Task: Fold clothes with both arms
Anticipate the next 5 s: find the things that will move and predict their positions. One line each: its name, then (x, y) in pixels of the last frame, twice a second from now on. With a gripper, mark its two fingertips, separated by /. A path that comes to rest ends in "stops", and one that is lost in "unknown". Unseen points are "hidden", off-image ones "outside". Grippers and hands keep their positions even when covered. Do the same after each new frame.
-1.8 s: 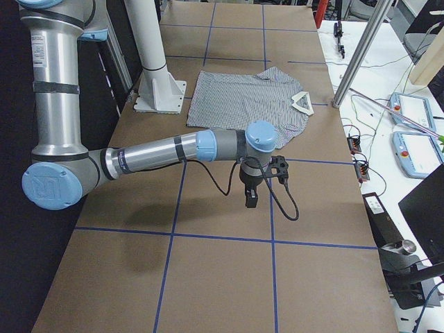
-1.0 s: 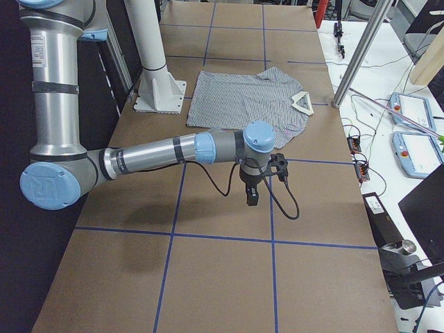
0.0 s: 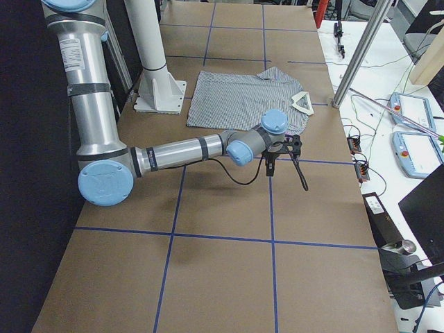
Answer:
robot's right gripper: (269, 154)/(269, 173) (274, 139)/(272, 155) (277, 138)/(275, 149) (280, 141)/(279, 151) (281, 143)/(280, 151) (281, 145)/(280, 150) (282, 141)/(282, 141) (282, 122)/(282, 122) (285, 117)/(285, 117) (288, 116)/(287, 118) (288, 109)/(285, 120)

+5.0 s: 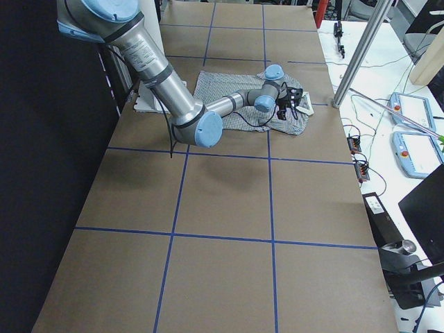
robot's left gripper: (251, 0)/(247, 3) (257, 22)/(254, 24) (266, 49)/(266, 55) (271, 60)/(271, 66) (271, 65)/(271, 72) (272, 68)/(272, 72) (273, 69)/(273, 69) (274, 72)/(274, 72) (278, 81)/(278, 81) (274, 80)/(275, 83) (256, 69)/(257, 73)
robot's right gripper: (288, 109)/(285, 120) (278, 110)/(273, 126) (272, 113)/(267, 129) (272, 114)/(266, 130) (271, 114)/(266, 130) (271, 114)/(266, 129) (271, 114)/(266, 130) (271, 115)/(266, 131) (271, 116)/(265, 132) (271, 116)/(265, 132) (259, 107)/(252, 122)

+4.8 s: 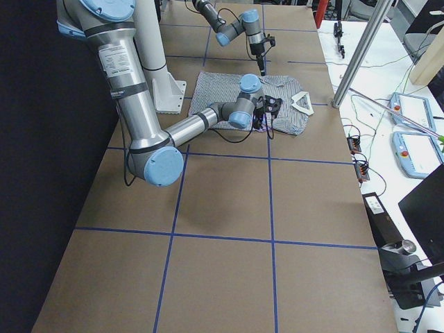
robot's left gripper: (262, 73)/(263, 77) (245, 64)/(245, 67) (244, 63)/(244, 66) (244, 64)/(244, 67) (244, 64)/(245, 68) (245, 65)/(245, 68) (240, 62)/(241, 65) (214, 67)/(216, 73) (205, 69)/(206, 75) stops
robot's right gripper: (267, 112)/(261, 127) (231, 101)/(224, 114) (208, 111)/(199, 122) (199, 117)/(191, 125) (194, 121)/(190, 126) (189, 123)/(189, 123) (189, 116)/(189, 116) stops

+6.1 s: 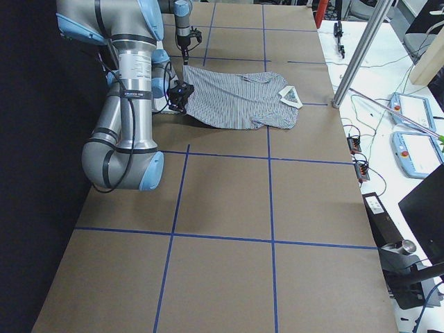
striped polo shirt: (239, 99) (249, 101) (257, 101) (263, 101) stops
robot's left gripper: (186, 65)/(186, 65) (216, 63)/(216, 63) (250, 67)/(250, 67) (267, 69)/(268, 69) (273, 71)/(273, 71) (270, 67)/(272, 70) (262, 59)/(264, 62) (259, 59)/(261, 62) stops
robot's right gripper: (185, 113)/(185, 114) (211, 108)/(211, 108) (253, 116)/(252, 116) (280, 124)/(280, 124) (288, 128)/(288, 128) (288, 119)/(284, 126) (257, 114)/(251, 124) (243, 117)/(236, 126) (243, 122)/(237, 130) (244, 126)/(239, 131) (241, 128)/(241, 128)

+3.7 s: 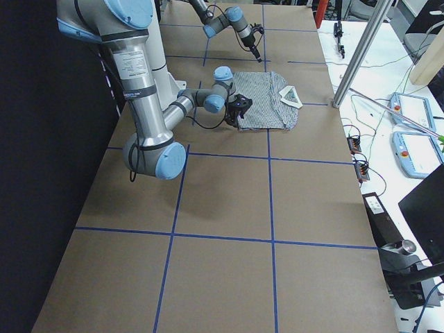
striped polo shirt: (265, 101) (265, 101) (265, 101) (254, 104) (233, 110) (212, 117) stops
robot's left gripper: (258, 60)/(260, 63) (257, 60)/(259, 64) (256, 60)/(259, 63) (255, 60)/(258, 64) (255, 61)/(257, 65) (249, 63)/(251, 66) (232, 67)/(234, 69) (213, 77)/(216, 81) (210, 79)/(212, 83) stops
robot's right gripper: (242, 119)/(236, 127) (244, 124)/(238, 131) (242, 128)/(241, 130) (236, 125)/(236, 125) (195, 112)/(195, 112) (163, 114)/(162, 115) (172, 108)/(164, 116) (207, 100)/(197, 110) (217, 100)/(207, 110) (218, 104)/(208, 114) (219, 106)/(208, 116)

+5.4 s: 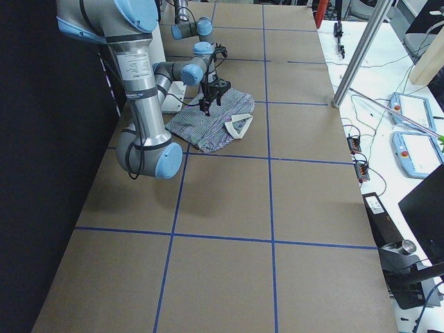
striped polo shirt: (212, 117) (212, 117) (212, 117) (212, 116) (213, 116) (213, 116) (219, 112) (231, 105) (240, 102) (249, 100) (250, 99)
robot's left gripper: (214, 82)/(214, 82) (216, 80)/(216, 80) (214, 80)/(215, 82) (212, 80)/(214, 85) (213, 82)/(214, 85) (214, 83)/(214, 83) (227, 75)/(228, 75) (263, 77)/(263, 78) (285, 80)/(285, 80) (273, 67)/(274, 70) (259, 66)/(260, 67)
robot's right gripper: (219, 107)/(209, 116) (219, 106)/(209, 116) (219, 106)/(209, 116) (219, 107)/(209, 116) (219, 107)/(209, 116) (219, 107)/(209, 116) (219, 106)/(209, 115) (221, 102)/(210, 112) (222, 99)/(211, 110) (226, 98)/(216, 109) (220, 99)/(215, 110)

